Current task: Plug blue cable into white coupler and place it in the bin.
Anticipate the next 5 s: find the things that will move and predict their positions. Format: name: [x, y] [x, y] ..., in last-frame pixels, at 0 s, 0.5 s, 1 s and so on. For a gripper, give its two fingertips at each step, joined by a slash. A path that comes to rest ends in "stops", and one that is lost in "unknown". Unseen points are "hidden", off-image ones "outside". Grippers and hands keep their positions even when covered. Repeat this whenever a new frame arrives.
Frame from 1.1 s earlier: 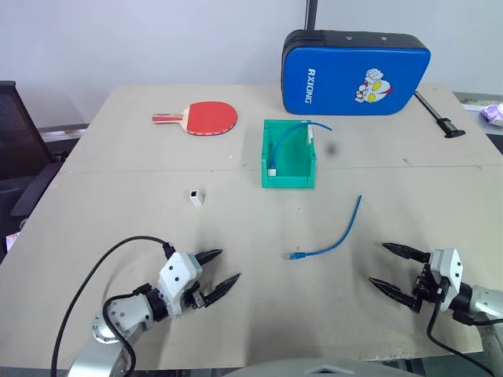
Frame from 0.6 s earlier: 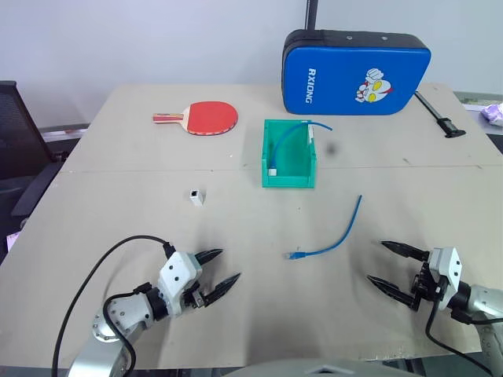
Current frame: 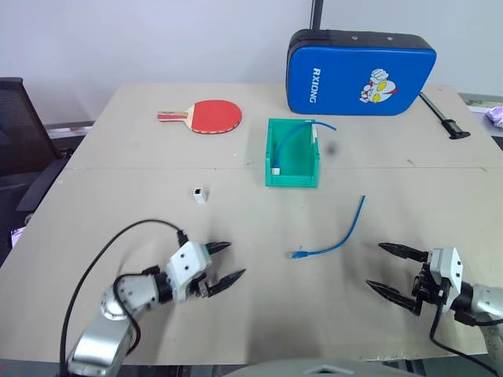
blue network cable: [339, 243] [339, 243] [339, 242] [340, 232] [339, 211] [347, 203] [355, 189] [363, 171] [362, 164] [348, 147] [325, 121]
white coupler: [199, 196] [199, 196] [199, 196] [199, 196] [199, 196] [199, 196] [199, 196] [199, 196] [199, 196] [220, 185] [254, 169]
left gripper: [232, 243]/[246, 269] [281, 229]/[285, 259] [295, 241]/[296, 268] [298, 245]/[300, 251] [310, 229]/[311, 234] [317, 225]/[318, 229] [282, 219]/[294, 226] [222, 210]/[251, 222] [186, 194]/[215, 193] [215, 183]/[226, 184] [251, 166]/[259, 170]
right gripper: [378, 244]/[365, 280] [376, 235]/[362, 272] [381, 234]/[364, 270] [369, 234]/[352, 266] [326, 232]/[317, 254] [313, 216]/[310, 223] [318, 201]/[316, 205] [321, 184]/[319, 188] [316, 178]/[314, 183] [296, 166]/[292, 172] [263, 148]/[258, 155]

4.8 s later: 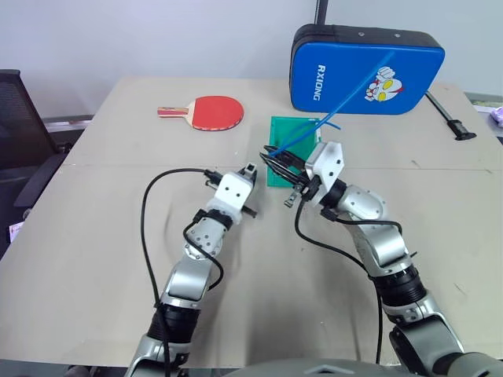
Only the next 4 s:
blue network cable: [327, 118] [323, 125] [328, 126] [324, 126] [317, 126] [330, 112] [331, 107] [320, 110] [307, 118]
white coupler: [251, 169] [259, 168] [260, 168] [263, 171] [266, 174] [278, 155] [287, 152] [292, 156] [292, 158]
left gripper: [247, 167]/[255, 170] [256, 165]/[264, 170] [257, 165]/[265, 170] [259, 167]/[267, 173] [263, 170]/[270, 176] [260, 157]/[279, 169] [246, 147]/[269, 163] [232, 171]/[254, 186] [218, 234]/[240, 248]
right gripper: [264, 146]/[259, 153] [262, 151]/[257, 158] [266, 149]/[262, 156] [268, 153]/[263, 159] [269, 158]/[264, 164] [282, 138]/[277, 145] [294, 125]/[289, 131] [327, 142]/[314, 153] [383, 210]/[369, 240]

